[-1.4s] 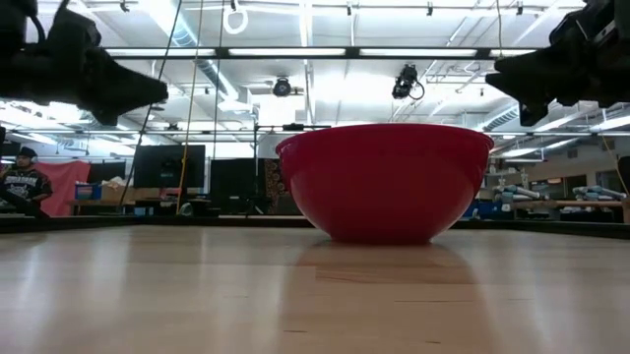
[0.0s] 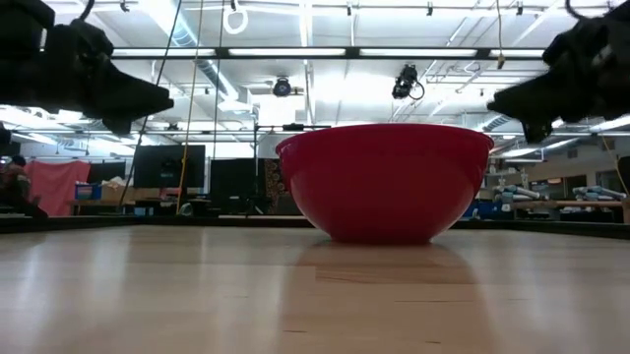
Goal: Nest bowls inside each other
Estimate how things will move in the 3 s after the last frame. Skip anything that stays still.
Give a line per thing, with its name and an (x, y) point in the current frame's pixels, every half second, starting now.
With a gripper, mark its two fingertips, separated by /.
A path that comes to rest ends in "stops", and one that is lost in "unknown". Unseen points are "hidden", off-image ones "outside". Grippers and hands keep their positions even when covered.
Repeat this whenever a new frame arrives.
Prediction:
robot's right gripper: (492, 94)/(486, 103) (493, 70)/(487, 79) stops

